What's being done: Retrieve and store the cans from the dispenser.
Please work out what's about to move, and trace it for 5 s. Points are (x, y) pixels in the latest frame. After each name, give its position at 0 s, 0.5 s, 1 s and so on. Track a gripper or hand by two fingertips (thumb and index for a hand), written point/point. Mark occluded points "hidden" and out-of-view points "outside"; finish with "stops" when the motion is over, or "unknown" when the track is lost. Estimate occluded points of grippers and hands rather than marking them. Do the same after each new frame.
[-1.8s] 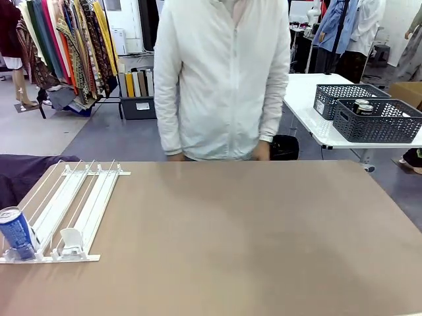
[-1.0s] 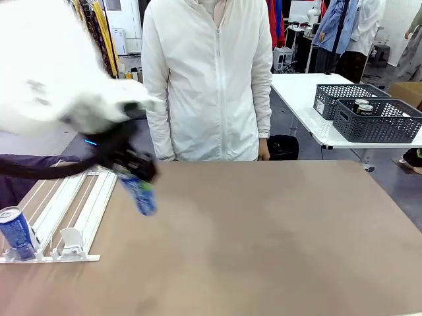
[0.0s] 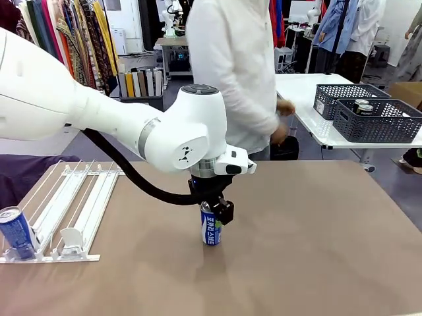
dark gray plastic basket: (350, 102) (350, 102) (349, 119) (347, 147) (346, 176) (346, 190) (347, 194) stops
hand on the left: (287, 133)/(282, 142) (321, 108)/(321, 117) (327, 107)/(328, 119) (314, 123)/(314, 138) (301, 139)/(300, 156) (267, 151)/(265, 167) (219, 162)/(216, 173) outside outside outside (224, 161)/(222, 172)
hand on the right: (282, 111)/(290, 114) outside outside outside (343, 144)/(350, 147) (321, 148)/(328, 152) (285, 155)/(291, 160) (255, 160)/(261, 166) (255, 163)/(261, 169) (260, 164)/(265, 170) (267, 162)/(272, 169)
robot's left gripper: (219, 227)/(207, 215) (222, 224)/(205, 209) (224, 213)/(201, 195) (173, 169)/(146, 163) (14, 133)/outside outside outside outside outside (22, 200)/outside (25, 200)/outside

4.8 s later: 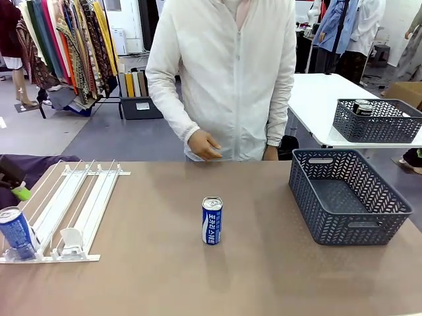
blue Pocari Sweat can: (212, 221) (218, 218) (267, 189) (336, 159) (338, 173) stops
blue Pocari Sweat can: (18, 233) (18, 233) (18, 233) (18, 233) (18, 233) (19, 234) (16, 226) (5, 196) (2, 185) (29, 185) (152, 180)
hand on the left: (220, 147)/(221, 157) (229, 182)/(223, 195) (279, 176)/(273, 189) (347, 145)/(351, 154) (320, 154)/(323, 163) (241, 140)/(240, 148) (181, 163)/(176, 170) (176, 165)/(172, 173) (175, 167)/(170, 174) (171, 168)/(167, 176) (177, 168)/(171, 176)
hand on the right: (263, 162)/(268, 169) (273, 162)/(278, 169) (279, 163)/(284, 169) outside outside (266, 163)/(272, 170) (253, 162)/(259, 169) (249, 161)/(255, 168) (250, 160)/(256, 167) (252, 159)/(259, 167) (254, 159)/(261, 166)
robot's left gripper: (25, 199)/outside (18, 208)/outside (23, 223)/outside (31, 228)/outside (34, 226)/(0, 230) (29, 225)/(7, 228) (25, 220)/(2, 223) outside outside outside (175, 172)/(155, 168)

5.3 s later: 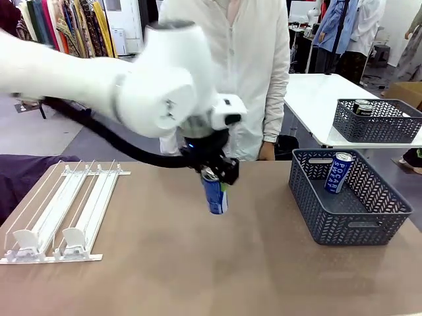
blue Pocari Sweat can: (214, 191) (221, 215) (221, 221) (220, 219) (220, 219) (220, 219) (232, 214) (324, 162) (320, 184) stops
hand on the left: outside (202, 162)/(197, 169) outside (200, 165)/(195, 172) (208, 162)/(199, 172) (220, 164)/(205, 178) (236, 188)/(227, 208) (329, 144)/(333, 159) (318, 159)/(319, 172) (258, 144)/(255, 152) (193, 165)/(189, 173)
hand on the right: (259, 159)/(265, 166) (276, 162)/(281, 168) (286, 163)/(291, 170) (275, 164)/(280, 170) (269, 163)/(275, 170) (267, 162)/(272, 169) (272, 158)/(278, 164) (275, 156)/(281, 161) (276, 158)/(282, 163) (268, 160)/(274, 167) (258, 162)/(264, 168)
robot's left gripper: (225, 190)/(208, 182) (232, 217)/(216, 206) (231, 222)/(216, 211) (237, 210)/(212, 194) (207, 152)/(176, 147) (40, 127)/(15, 144) outside outside stops

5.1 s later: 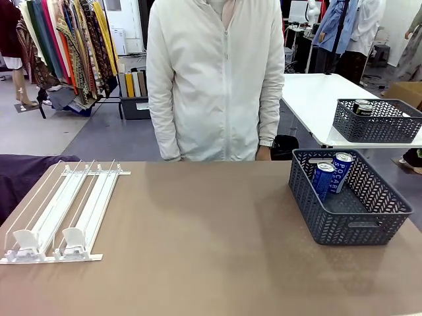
blue Pocari Sweat can: (338, 173) (338, 173) (338, 173) (338, 173) (338, 157) (366, 92) (354, 69) (334, 78) hidden (335, 98) (335, 98)
blue Pocari Sweat can: (320, 184) (320, 184) (320, 184) (320, 184) (324, 166) (369, 96) (368, 72) (345, 90) (345, 101) stops
dark gray plastic basket: (347, 197) (347, 197) (347, 197) (347, 197) (349, 179) (380, 101) (376, 73) (355, 90) (352, 101) stops
hand on the left: (181, 169)/(176, 177) outside (220, 158)/(215, 165) (290, 145)/(289, 165) (302, 144)/(304, 160) (360, 85)/(363, 96) (370, 65)/(373, 71) (352, 83)/(354, 89) (328, 108)/(330, 115) (272, 147)/(268, 156) (173, 168)/(168, 175)
hand on the right: (256, 162)/(262, 169) (261, 161)/(266, 168) (300, 144)/(305, 148) (357, 151)/(369, 159) (347, 138)/(358, 145) (362, 76)/(372, 76) (347, 56)/(355, 54) (326, 66)/(332, 65) outside (306, 105)/(309, 117) (263, 157)/(268, 162)

